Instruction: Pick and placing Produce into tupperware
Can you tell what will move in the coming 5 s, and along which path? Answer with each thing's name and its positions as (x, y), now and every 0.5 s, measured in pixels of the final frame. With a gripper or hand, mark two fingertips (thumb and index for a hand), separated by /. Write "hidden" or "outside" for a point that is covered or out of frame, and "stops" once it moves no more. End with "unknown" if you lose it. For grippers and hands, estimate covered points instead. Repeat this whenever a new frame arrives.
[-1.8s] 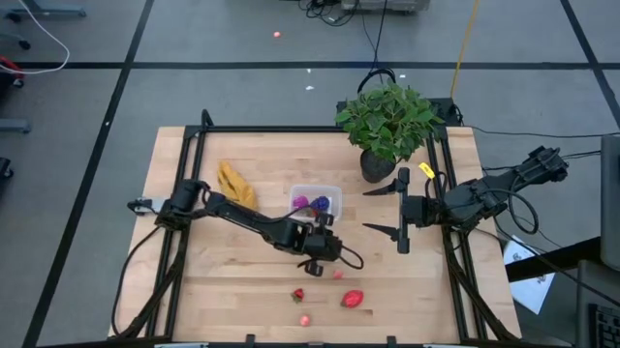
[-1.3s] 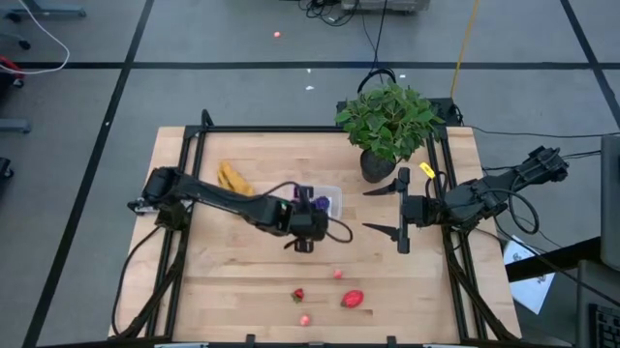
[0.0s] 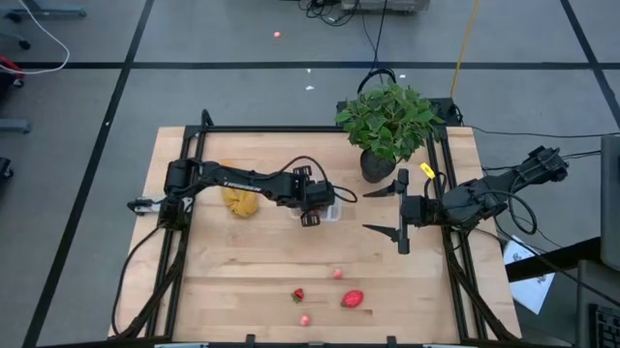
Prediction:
human hand: outside outside outside outside outside outside outside outside outside (273, 32)/(277, 35) (262, 23)/(266, 26)
robot's left gripper: (313, 191)/(314, 197) (308, 193)/(310, 199) (308, 193)/(309, 199) (310, 191)/(311, 197) (310, 192)/(311, 198) (310, 191)/(312, 202) (311, 185)/(313, 199) (302, 217)/(304, 232) (305, 258)/(304, 275) (299, 277)/(300, 293) (293, 284)/(301, 296)

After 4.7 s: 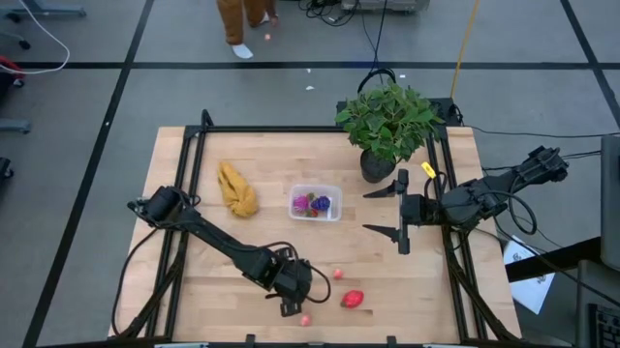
human hand: (272, 23)/(276, 27) (256, 22)/(260, 25) (262, 36)/(266, 40) outside outside outside outside outside outside outside outside
robot's left gripper: (298, 277)/(300, 292) (296, 287)/(305, 298) (294, 286)/(304, 296) (294, 289)/(304, 298) (293, 288)/(303, 298) (292, 287)/(300, 296) (294, 288)/(301, 296) (298, 285)/(304, 292) (292, 241)/(298, 250) (280, 235)/(286, 245) (275, 249)/(288, 262)

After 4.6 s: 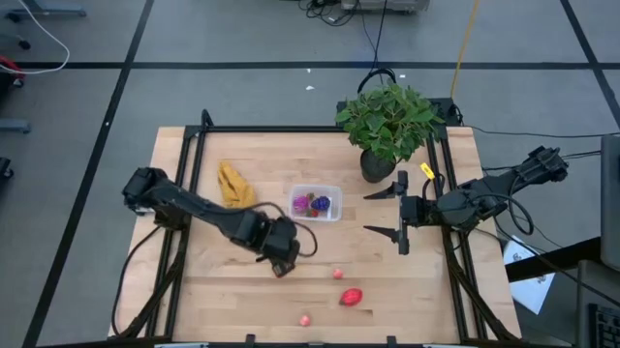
robot's left gripper: (279, 241)/(285, 252) (274, 250)/(289, 262) (272, 259)/(289, 268) (273, 256)/(291, 263) (273, 258)/(291, 265) (273, 260)/(290, 267) (274, 258)/(291, 267) (273, 260)/(290, 268) (275, 260)/(287, 265) (278, 260)/(286, 264) (281, 253)/(290, 259)

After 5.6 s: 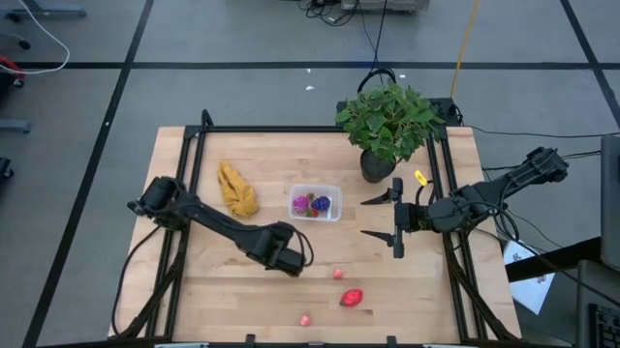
robot's left gripper: (274, 247)/(283, 254) (275, 249)/(285, 260) (277, 247)/(276, 270) (276, 244)/(275, 268) (282, 249)/(277, 271) (289, 243)/(282, 265) (286, 241)/(281, 262) (286, 248)/(282, 262) (289, 251)/(287, 259) (295, 233)/(294, 242) (313, 199)/(314, 209)

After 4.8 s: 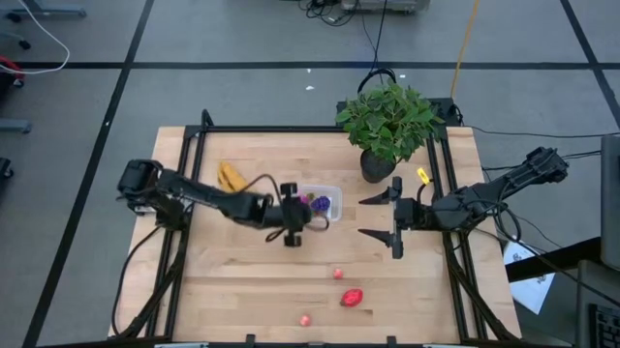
robot's left gripper: (309, 206)/(310, 216) (312, 196)/(314, 205) (313, 194)/(315, 206) (311, 196)/(312, 209) (309, 257)/(306, 278) (327, 257)/(324, 285) (337, 261)/(335, 287) (338, 259)/(336, 284) (340, 263)/(338, 288) (338, 263)/(338, 283) (338, 268)/(338, 278)

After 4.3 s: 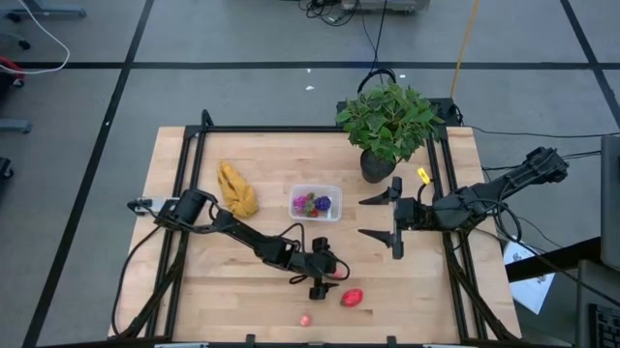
robot's left gripper: (338, 262)/(337, 285) (338, 266)/(338, 280) (338, 271)/(338, 275) (315, 226)/(316, 232) (311, 203)/(312, 208) (322, 207)/(323, 213) (323, 209)/(323, 214) (319, 207)/(319, 213) stops

